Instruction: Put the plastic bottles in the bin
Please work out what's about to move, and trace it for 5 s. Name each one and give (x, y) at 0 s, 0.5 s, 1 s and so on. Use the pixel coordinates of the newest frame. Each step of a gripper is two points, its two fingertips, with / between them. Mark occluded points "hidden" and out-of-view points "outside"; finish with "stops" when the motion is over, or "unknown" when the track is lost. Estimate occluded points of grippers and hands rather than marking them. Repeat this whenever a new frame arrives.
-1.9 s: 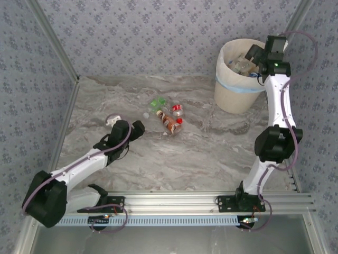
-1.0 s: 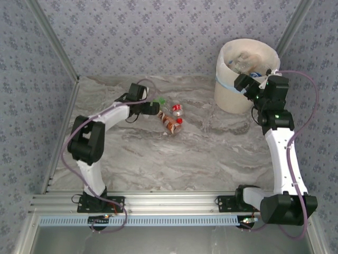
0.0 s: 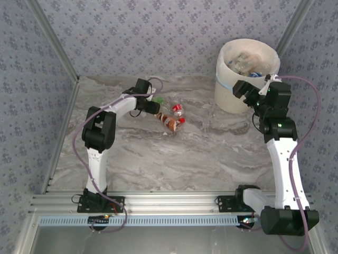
green label bottle: (154, 105) (151, 104) (147, 103) (153, 102) (163, 106) (168, 107) (171, 106) (191, 100) (214, 75) (231, 48) (247, 54)
brown coffee bottle: (170, 122) (168, 122) (167, 126) (166, 132) (166, 133) (167, 130) (167, 126) stops
robot's left gripper: (145, 107)/(156, 110) (143, 112)/(152, 115) (139, 115)/(147, 117) (143, 107)/(152, 108) (159, 114)/(167, 118) (162, 114)/(170, 119) (159, 111)/(172, 118) (143, 111)/(159, 115) (125, 118)/(142, 116) (120, 119)/(137, 115) (120, 121)/(137, 118)
robot's right gripper: (238, 84)/(256, 94) (207, 95)/(224, 97) (199, 95)/(217, 97) (191, 93)/(206, 100) (166, 93)/(179, 98) (165, 94)/(173, 98) (167, 93)/(174, 96) (189, 90)/(196, 93) (222, 55)/(230, 59) (238, 31)/(246, 37) (256, 39)/(263, 47)

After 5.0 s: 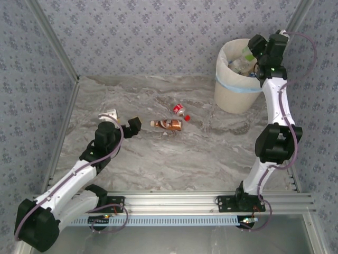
green label bottle: (248, 55) (233, 56) stops
red label cola bottle: (179, 110) (179, 110) (179, 110) (179, 110) (179, 110) (179, 110) (179, 110) (179, 110) (179, 109) (187, 108) (198, 97)
robot's left gripper: (120, 121)/(137, 118) (121, 122)/(137, 119) (122, 125)/(139, 121) (124, 123)/(141, 119) (127, 123)/(143, 118) (130, 127)/(145, 119) (127, 128)/(141, 119) (123, 132)/(137, 122) (122, 132)/(137, 122) (124, 133)/(139, 124) (129, 133)/(143, 124)
robot's right gripper: (256, 39)/(263, 47) (241, 38)/(252, 47) (242, 43)/(255, 51) (241, 51)/(255, 58) (243, 50)/(257, 58) (223, 56)/(241, 59) (181, 90)/(197, 84) (171, 102)/(186, 97) (173, 109)/(185, 106) (180, 111)/(189, 109) (187, 95)/(197, 93)

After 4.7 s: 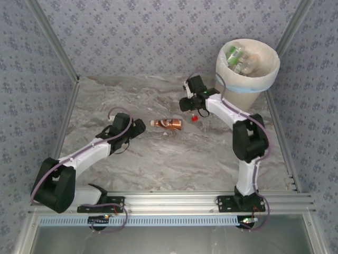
red label cola bottle: (191, 107) (201, 92) (233, 61) hidden (268, 58) (266, 61) stops
robot's left gripper: (126, 134)/(141, 125) (130, 133)/(144, 124) (130, 133)/(145, 124) (130, 133)/(145, 124) (131, 133)/(145, 123) (142, 131)/(155, 120) (153, 132)/(162, 117) (157, 126)/(165, 114) (158, 126)/(162, 120) (157, 123)/(160, 119) (161, 117)/(165, 114)
robot's right gripper: (183, 106)/(193, 104) (194, 85)/(205, 84) (229, 49)/(242, 50) (252, 44)/(266, 44) (248, 47)/(268, 43) (232, 54)/(255, 52) (200, 94)/(219, 88) (205, 96)/(225, 93) (208, 102)/(228, 99) (207, 107)/(226, 108) (195, 119)/(210, 124)

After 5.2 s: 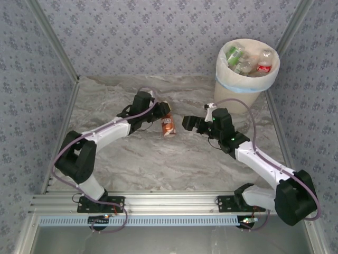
brown coffee bottle: (167, 121) (169, 106) (169, 107) (170, 108) (173, 105) (186, 85) (226, 61) (261, 51) (260, 66) stops
robot's left gripper: (165, 110)/(169, 108) (168, 96)/(171, 94) (168, 97)/(172, 95) (166, 98)/(174, 95) (156, 97)/(167, 92) (119, 105)/(133, 96) (106, 118)/(119, 106) (105, 120)/(118, 108) (100, 122)/(113, 109) (78, 128)/(95, 117) (88, 127)/(106, 122)
robot's right gripper: (184, 119)/(198, 121) (163, 115)/(177, 113) (162, 115)/(173, 113) (164, 115)/(173, 115) (167, 116)/(175, 115) (178, 95)/(188, 93) (228, 49)/(240, 49) (254, 56)/(269, 60) (253, 55)/(274, 62) (248, 93)/(269, 100) (233, 128)/(251, 133)

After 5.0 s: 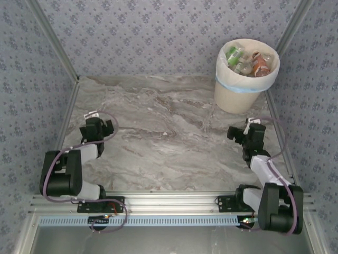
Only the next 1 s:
robot's right gripper: (233, 128)/(251, 133) (225, 122)/(243, 123) (225, 120)/(243, 120)

